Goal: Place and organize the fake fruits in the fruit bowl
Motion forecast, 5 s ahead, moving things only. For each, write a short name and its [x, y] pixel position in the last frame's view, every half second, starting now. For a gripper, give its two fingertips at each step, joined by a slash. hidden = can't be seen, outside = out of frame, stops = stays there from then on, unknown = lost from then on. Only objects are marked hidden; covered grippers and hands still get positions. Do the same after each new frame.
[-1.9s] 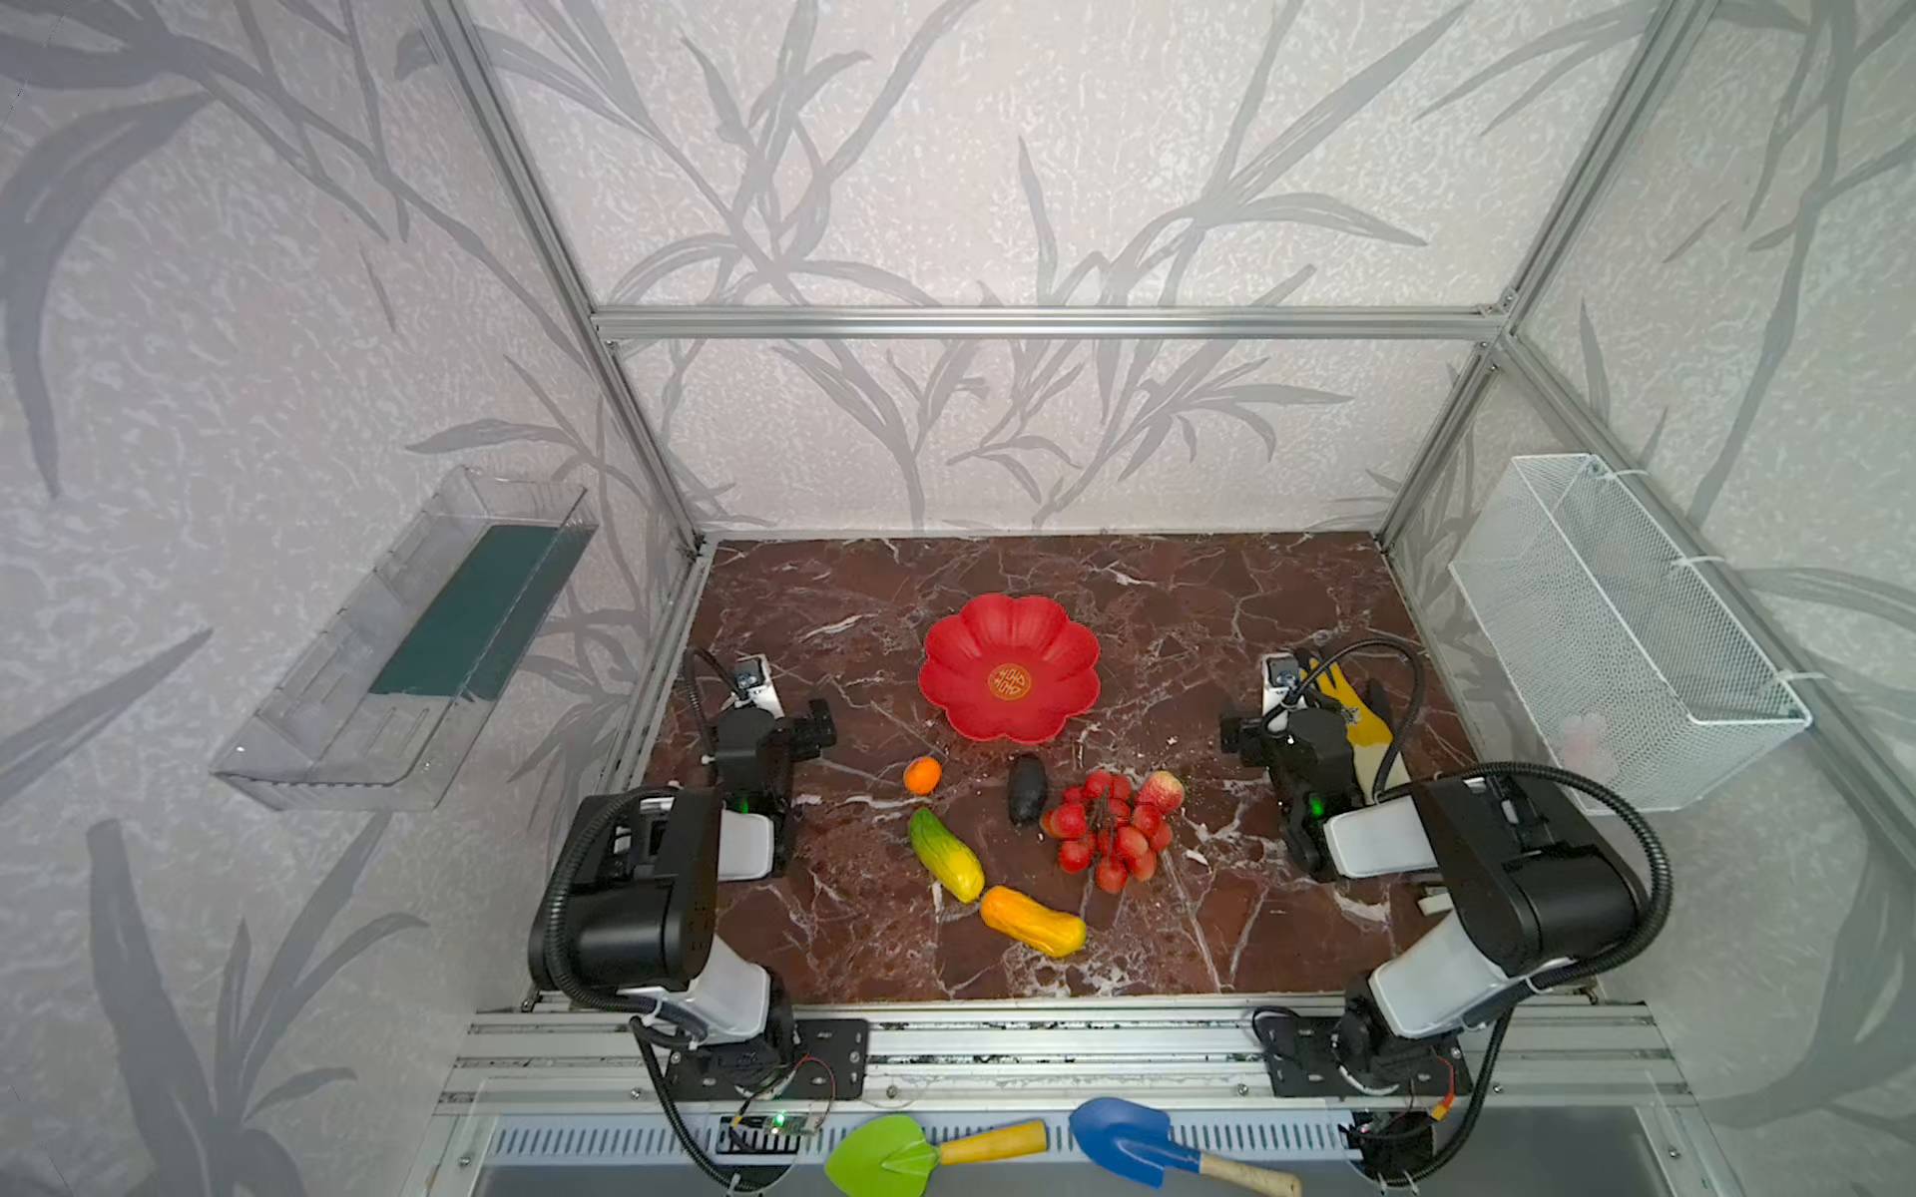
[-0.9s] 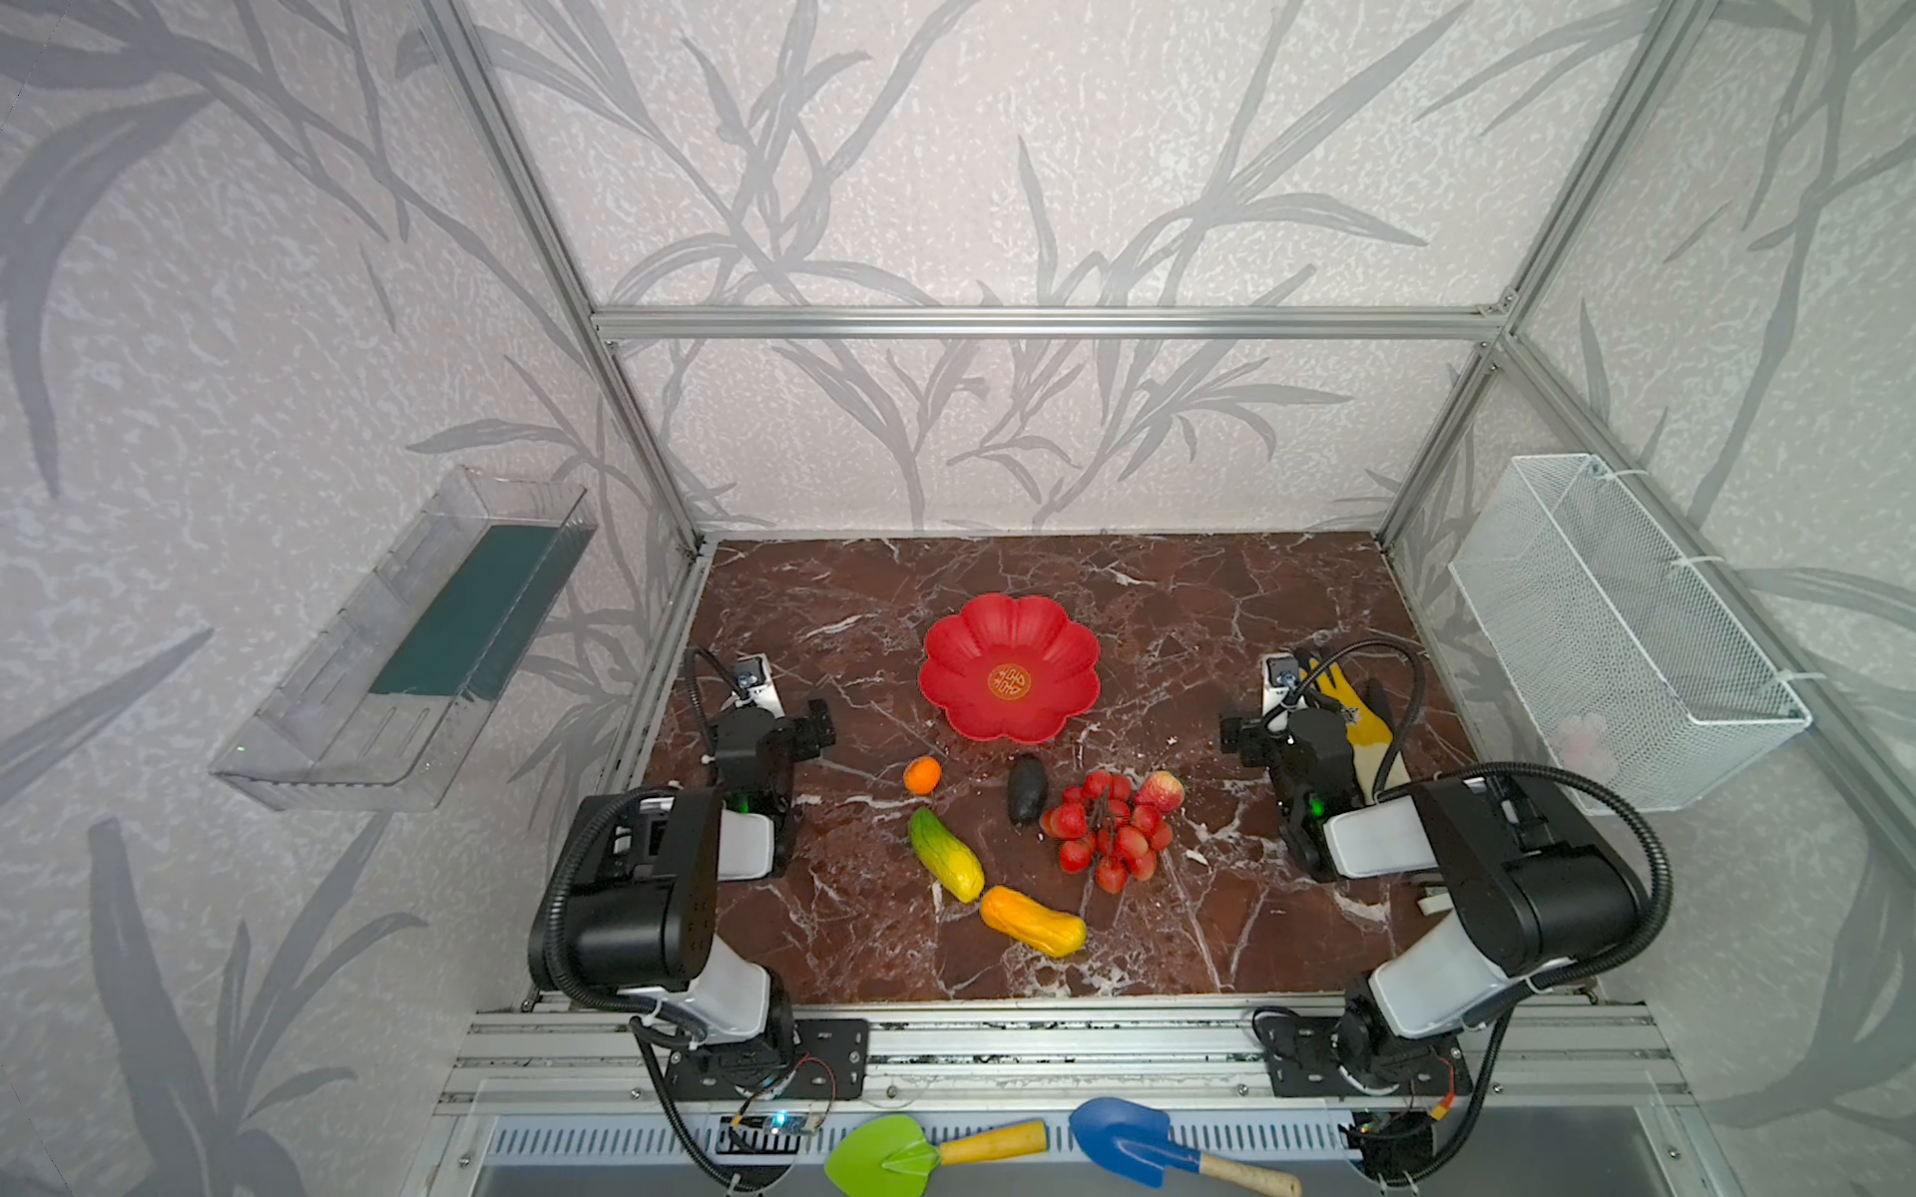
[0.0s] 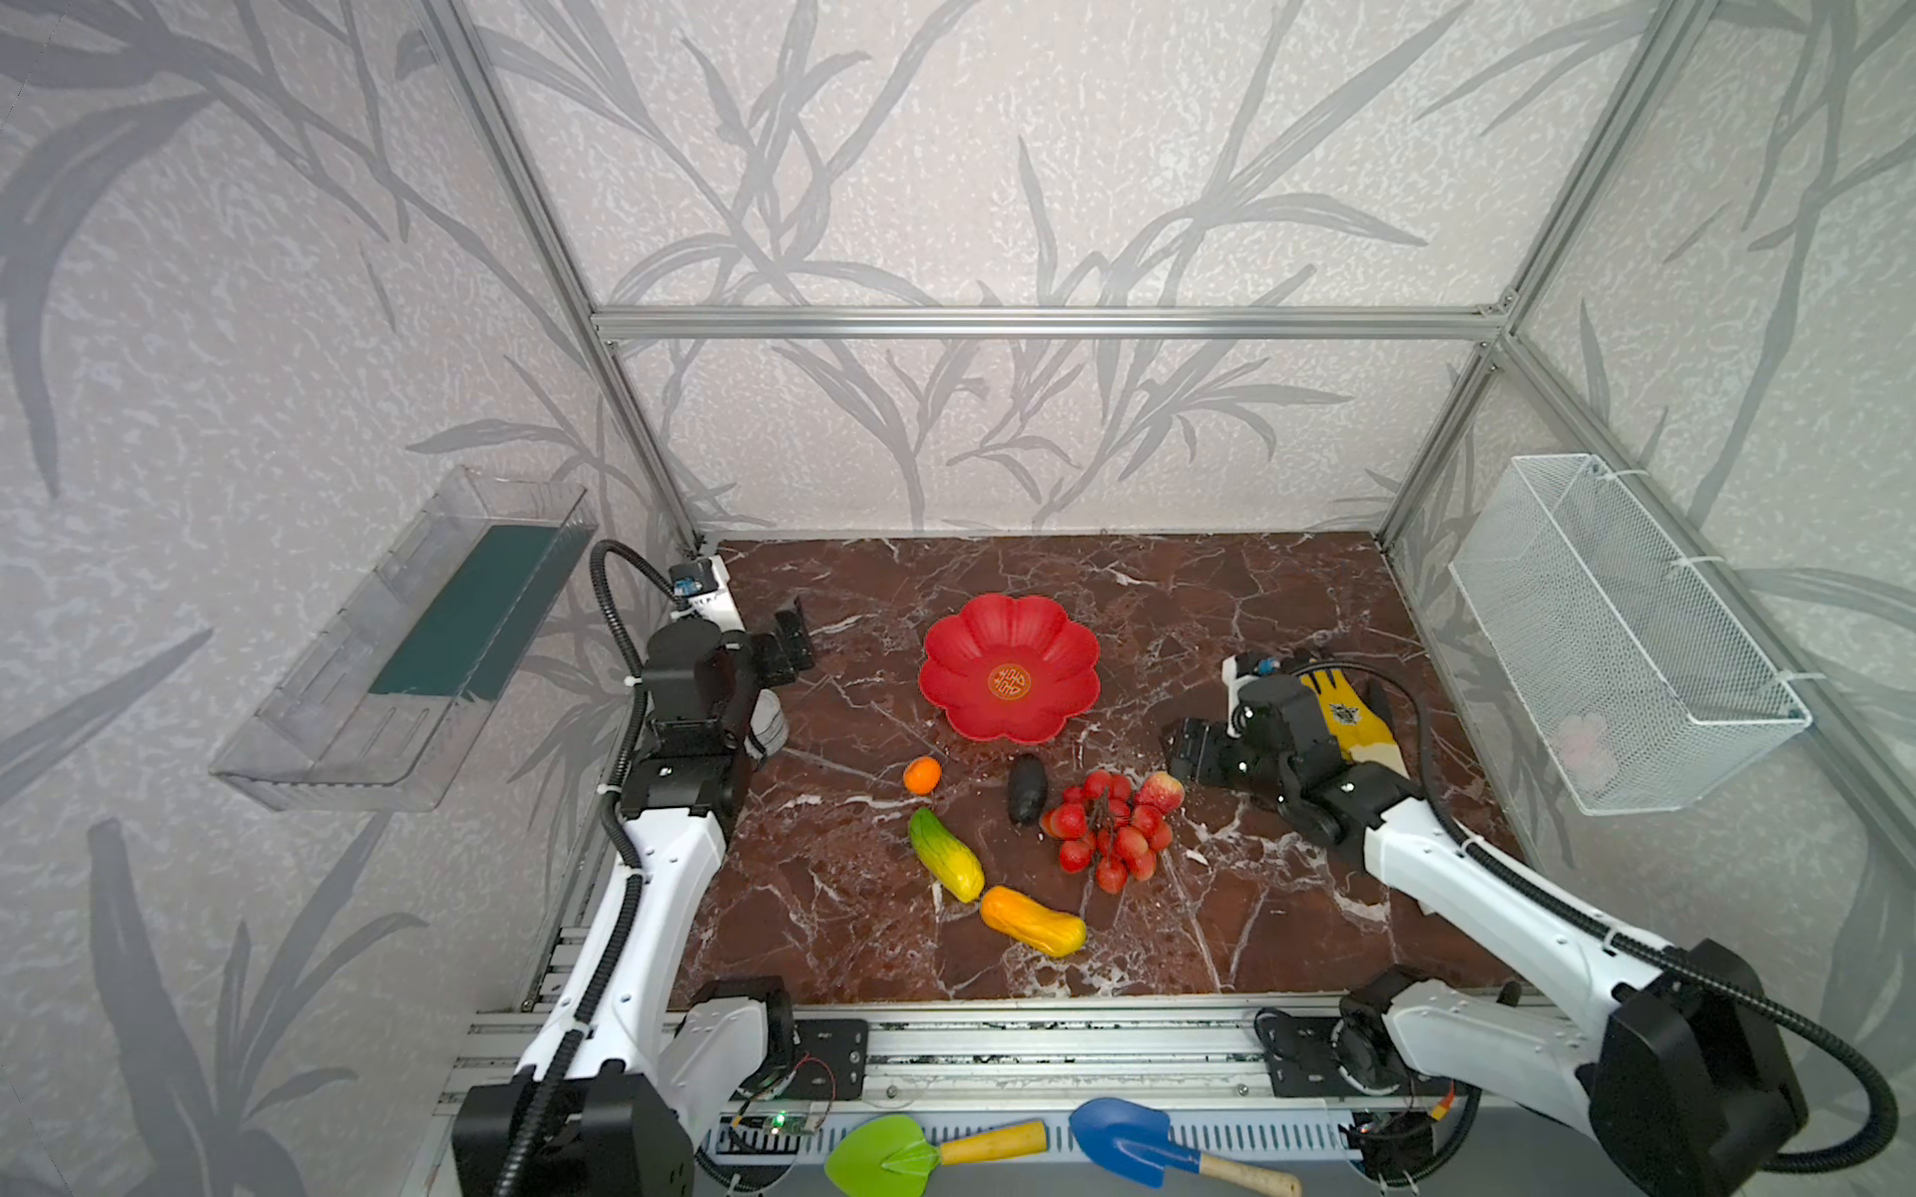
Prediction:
pink-red peach: [1161, 793] [1161, 793] [1150, 760] hidden hidden [1027, 682] stops
small orange: [922, 775] [922, 775] [922, 775] [922, 775] [922, 775] hidden hidden hidden [1003, 682] stops
left gripper: [787, 610]/[799, 598] [778, 631]/[790, 616] [778, 631]/[790, 616] [778, 631]/[793, 619] [818, 624]/[833, 622] [917, 718]/[916, 757] [940, 752]/[934, 790] [976, 651]/[972, 689] [1005, 633]/[1000, 674] [959, 623]/[966, 636] [823, 763]/[844, 745]
right gripper: [1170, 730]/[1170, 772] [1168, 766]/[1156, 802] [1153, 739]/[1150, 775] [1018, 637]/[1024, 673] [1015, 655]/[1026, 693] [1099, 697]/[1113, 743] [1129, 716]/[1144, 769] [1137, 761]/[1159, 815] [1124, 858]/[1154, 908] [1066, 915]/[1104, 959] [1012, 925]/[1057, 961]

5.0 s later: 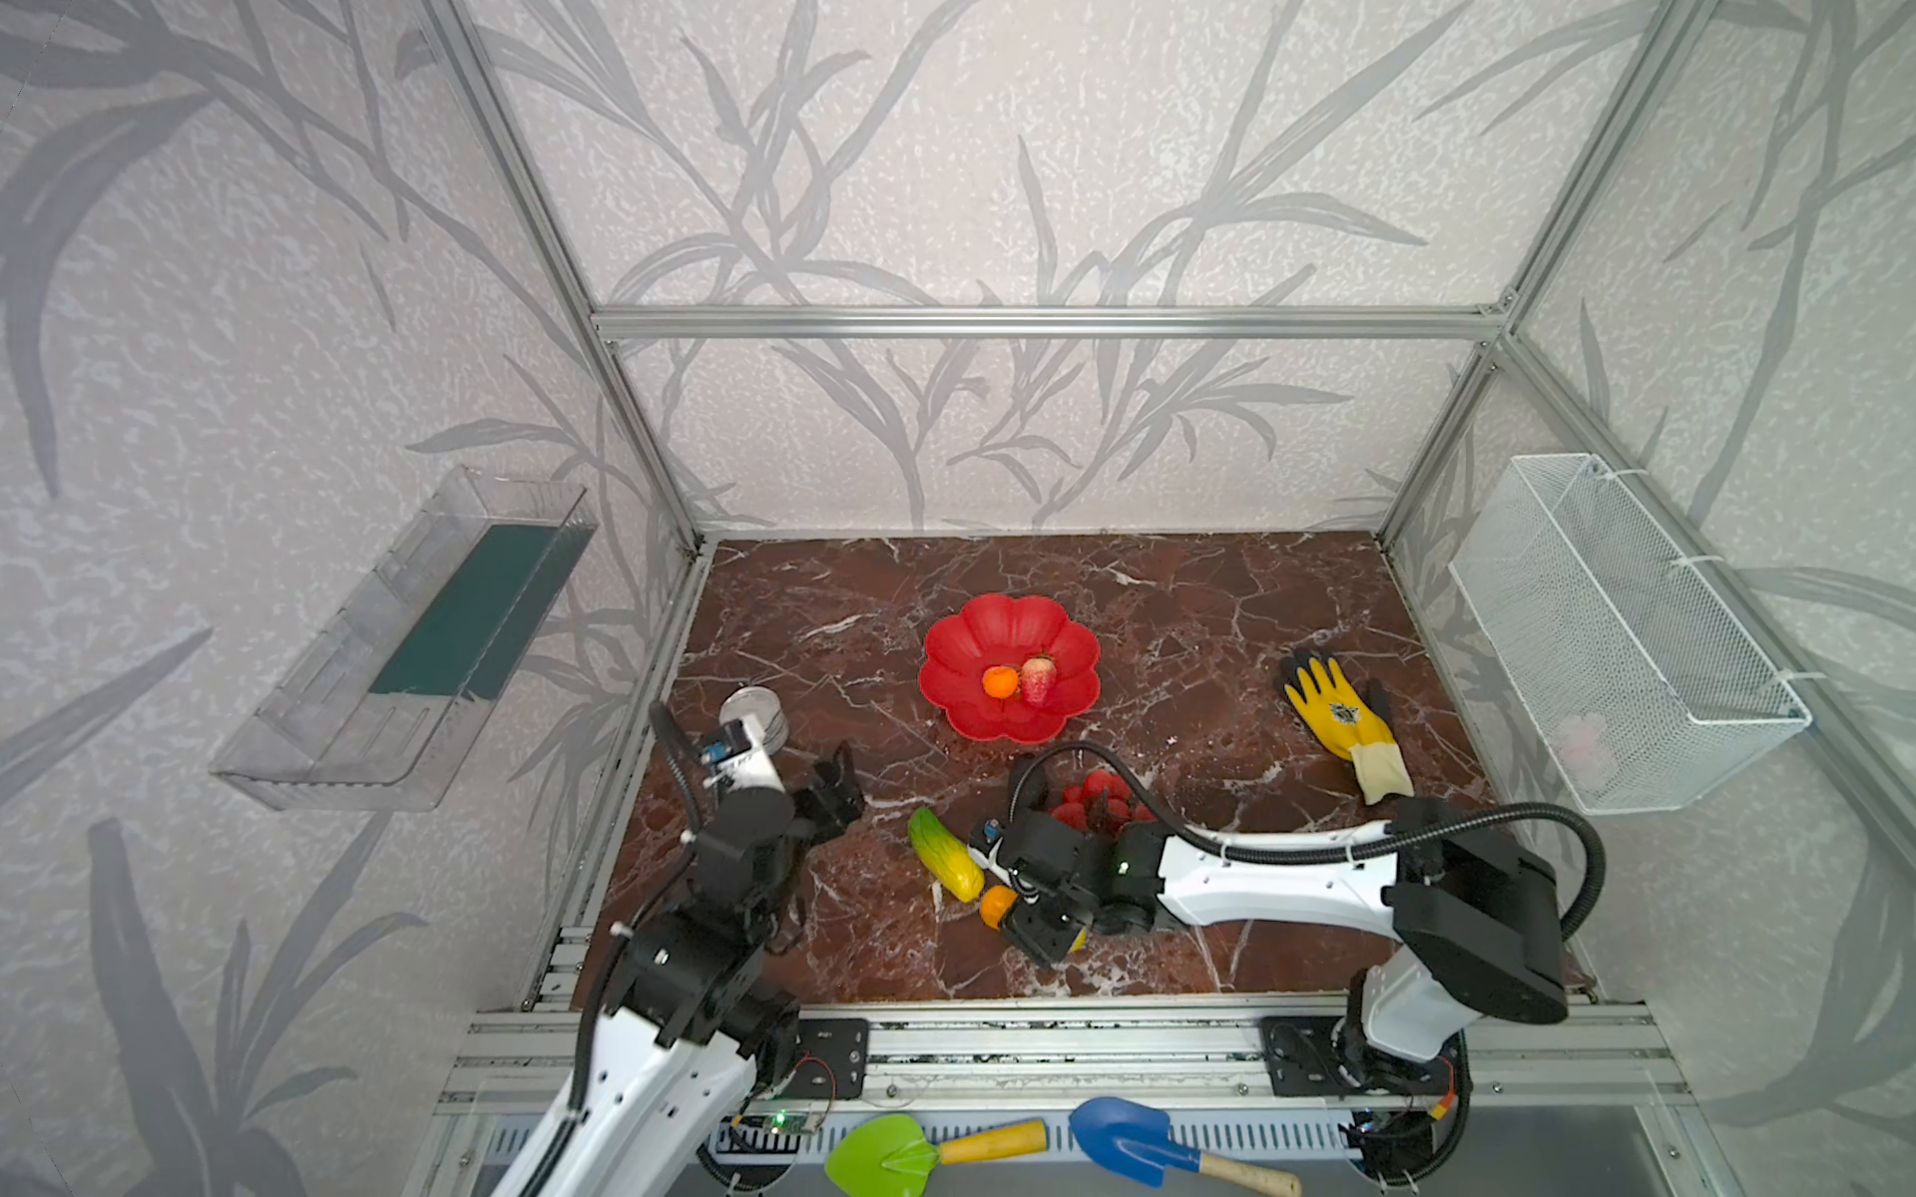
small orange: [1000, 682] [1000, 682] hidden hidden [1018, 658] stops
long yellow-orange fruit: [1033, 922] [1033, 910] [994, 679] [988, 686] [992, 683] stops
green-yellow papaya: [946, 853] [946, 853] [946, 853] [946, 853] [946, 853] [960, 855] [981, 764] [977, 654] [970, 679] stops
left gripper: [823, 763]/[844, 745] [796, 781]/[817, 760] [805, 784]/[829, 763] [837, 780]/[861, 772] [899, 785]/[912, 807] [958, 801]/[950, 840] [993, 736]/[966, 763] [989, 621]/[965, 642] [982, 598]/[970, 634] [1018, 766]/[1012, 826] [1045, 766]/[1036, 817]
right gripper: [1012, 925]/[1057, 961] [1012, 910]/[1054, 949] [973, 682]/[1003, 718] [954, 684]/[984, 716] [1018, 680]/[1041, 722] [1100, 691]/[1118, 743] [1124, 706]/[1145, 761] [1130, 719]/[1151, 776] [1138, 721]/[1159, 778] stops

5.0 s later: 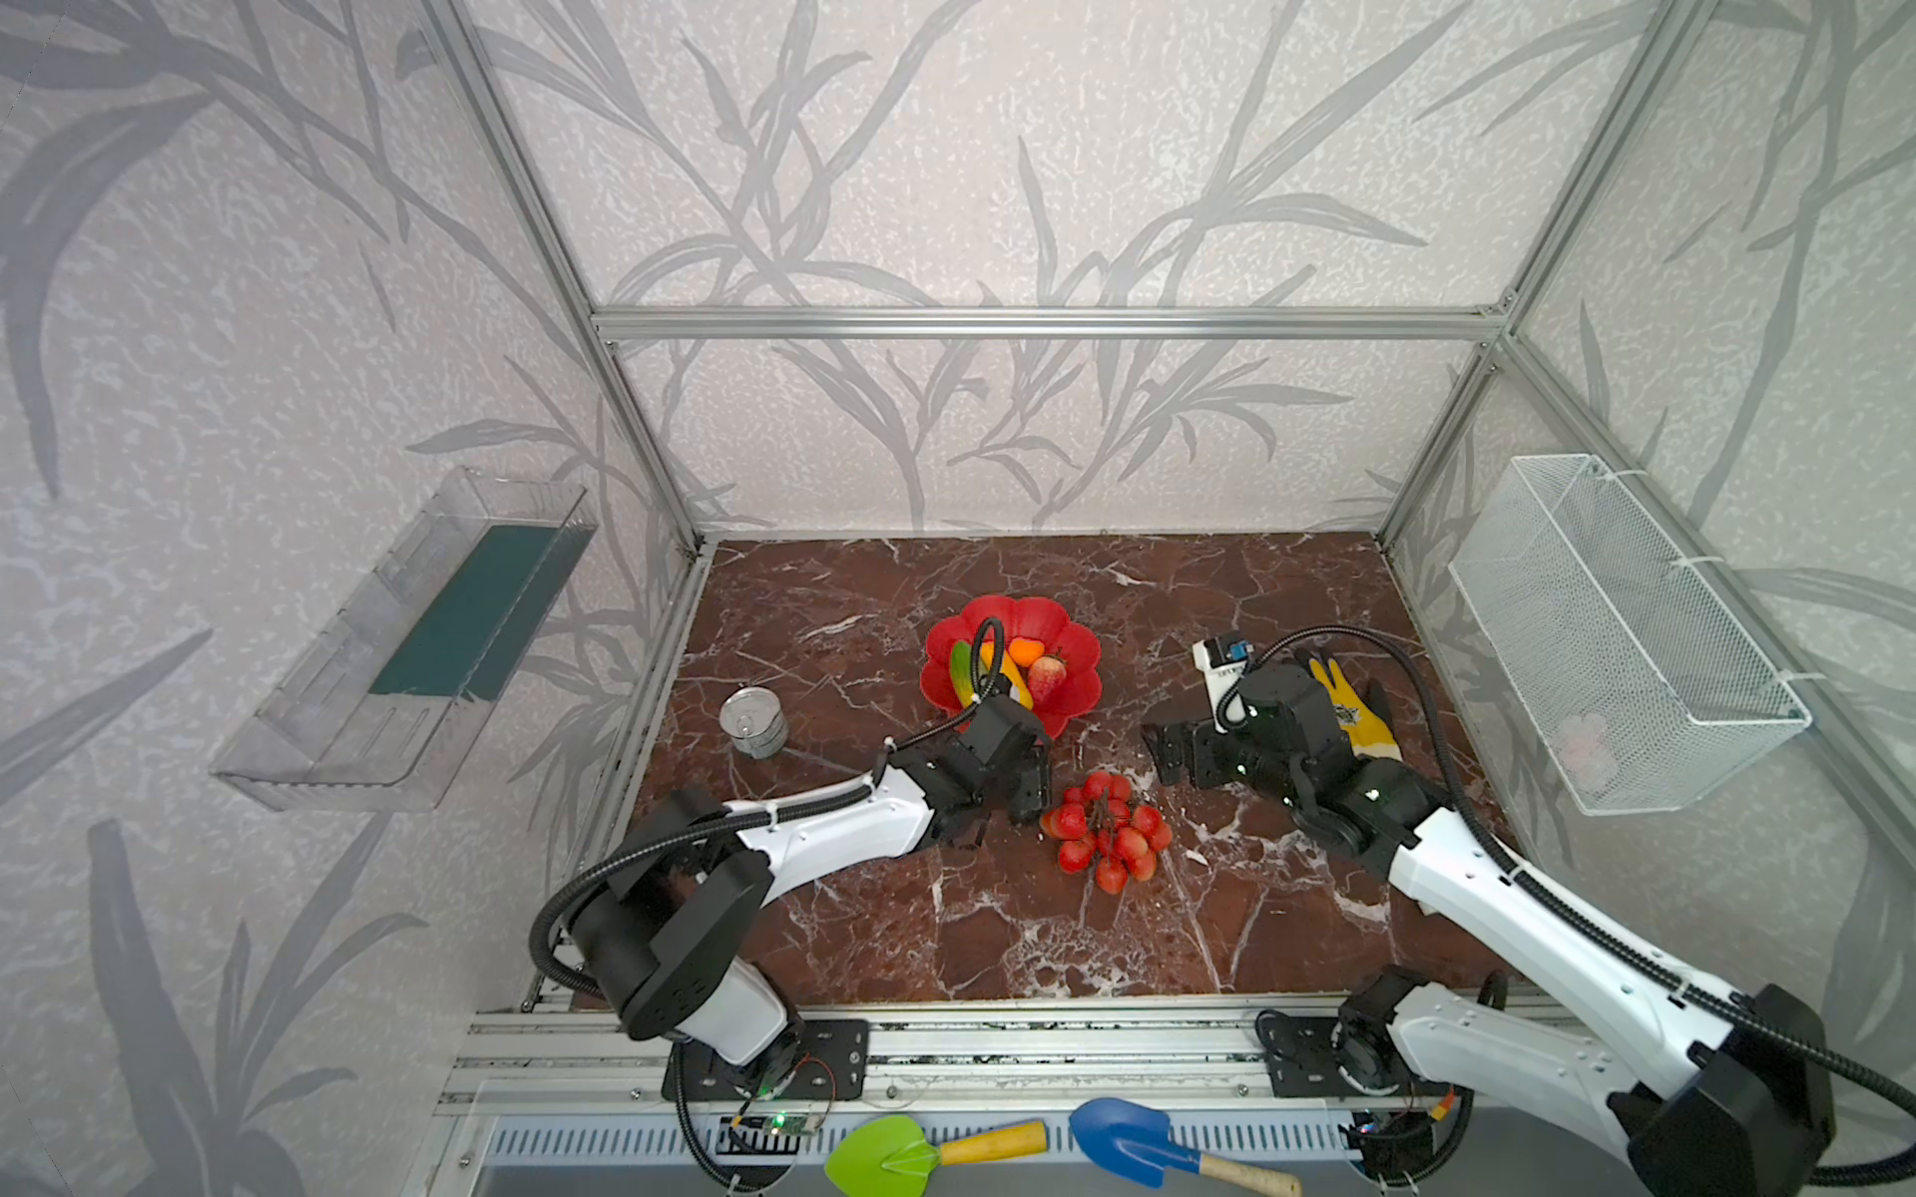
dark avocado: [1027, 787] [1027, 787] hidden [1019, 701] stops
bunch of red berries: [1108, 829] [1108, 829] [1108, 829] [1108, 829] [1108, 829] [1107, 829] [1105, 831] [1100, 806] [1060, 722] [1029, 677] [1031, 680]
left gripper: [1045, 766]/[1036, 817] [1041, 767]/[1032, 810] [1016, 749]/[1006, 794] [1044, 678]/[1028, 722] [1049, 670]/[1030, 722] [966, 657]/[969, 708] [894, 733]/[915, 719] [883, 748]/[909, 721] [878, 751]/[905, 724] [865, 761]/[892, 731] [857, 765]/[887, 736]
right gripper: [1144, 727]/[1161, 784] [1143, 727]/[1161, 783] [1141, 725]/[1161, 781] [1140, 730]/[1159, 786] [1134, 752]/[1156, 808] [1109, 800]/[1138, 850] [1098, 807]/[1120, 850] [1108, 774]/[1129, 821] [1072, 687]/[1093, 732] [1036, 634]/[1055, 674] [1037, 633]/[1055, 672]

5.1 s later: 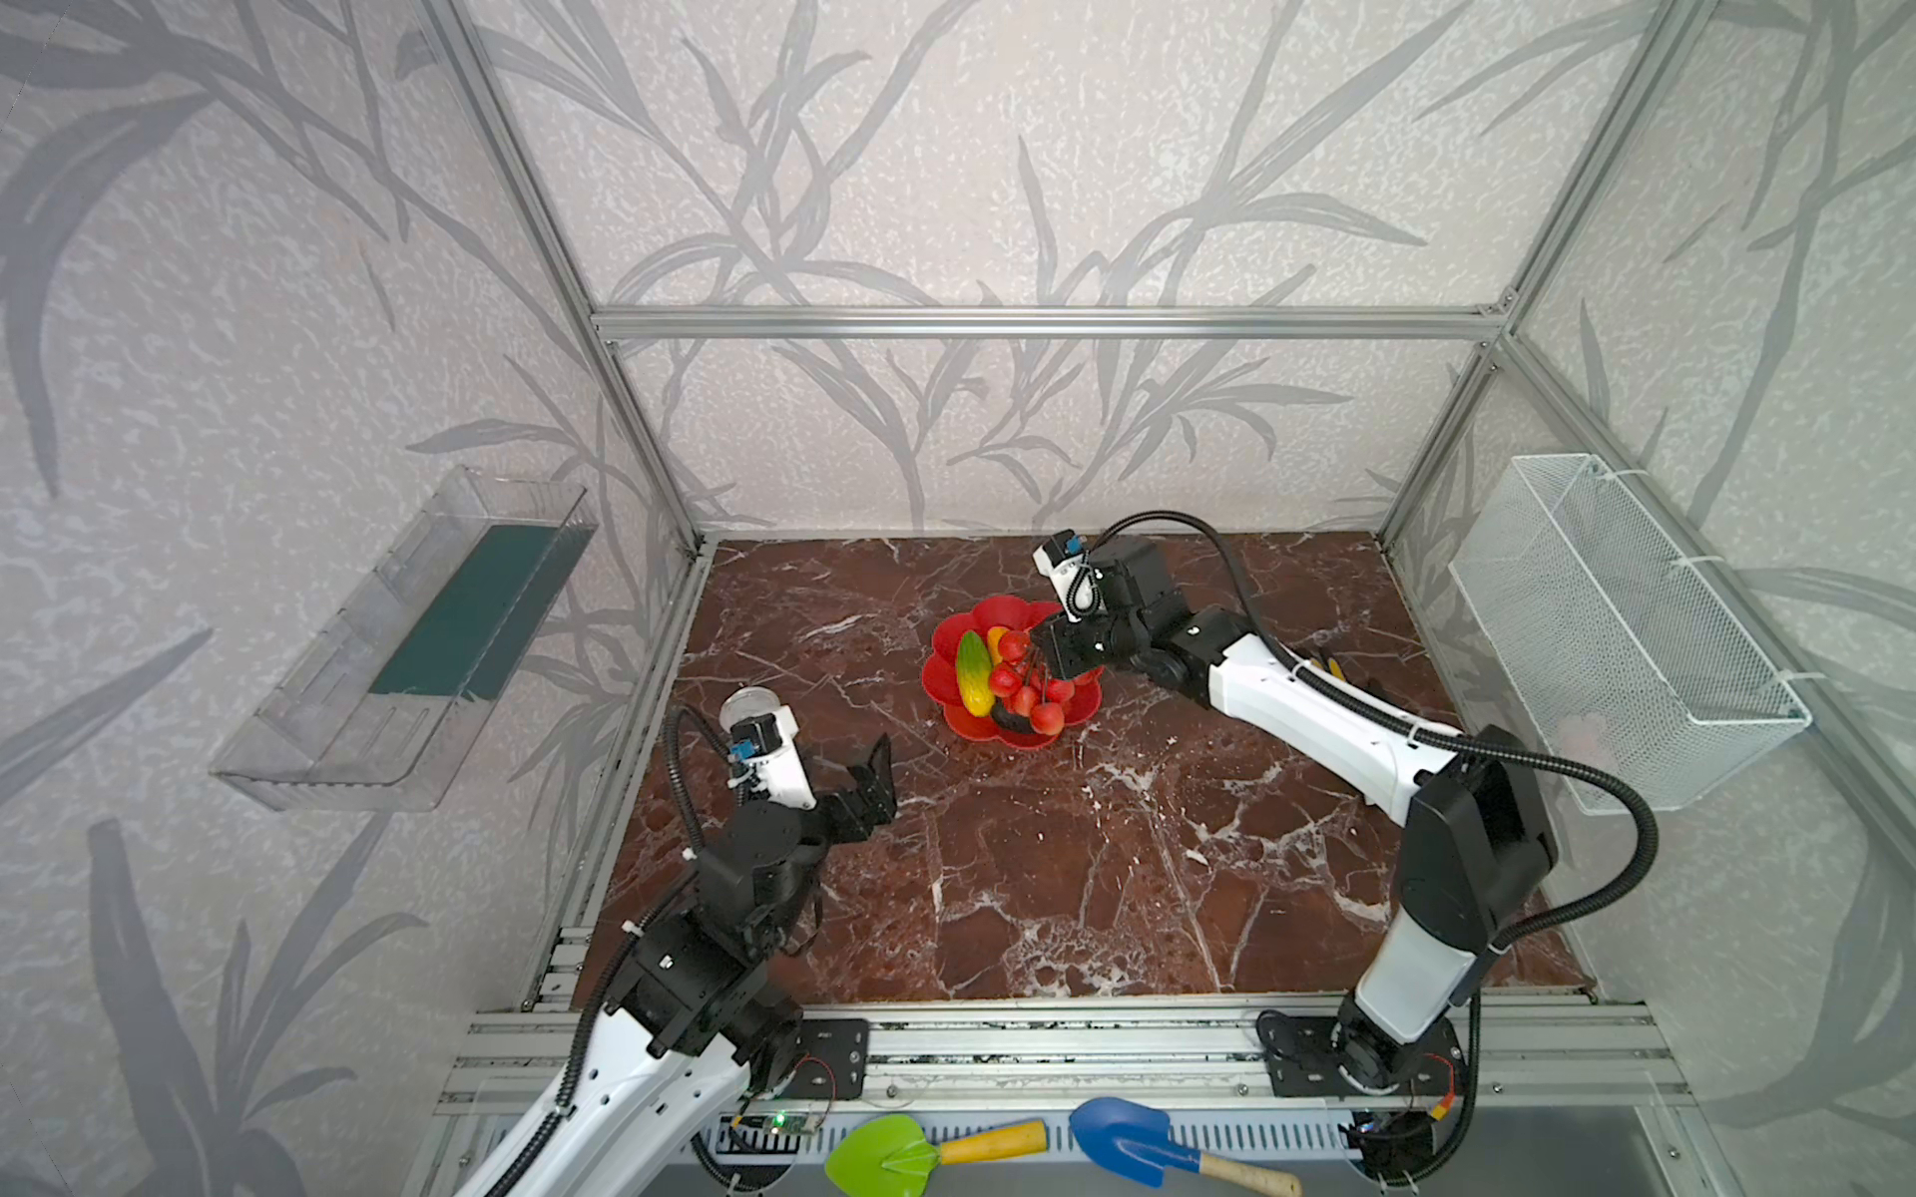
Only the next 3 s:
left gripper: [856, 766]/[886, 736] [856, 769]/[883, 739] [854, 767]/[881, 735] [854, 751]/[876, 722] [834, 726]/[848, 737] [829, 716]/[838, 735] [826, 694]/[835, 715]
right gripper: [1039, 634]/[1057, 673] [1012, 625]/[1030, 661] [1004, 614]/[1027, 655] [1105, 661]/[1123, 707] [1214, 743]/[1219, 780] [1218, 733]/[1221, 764] [1216, 730]/[1218, 757]

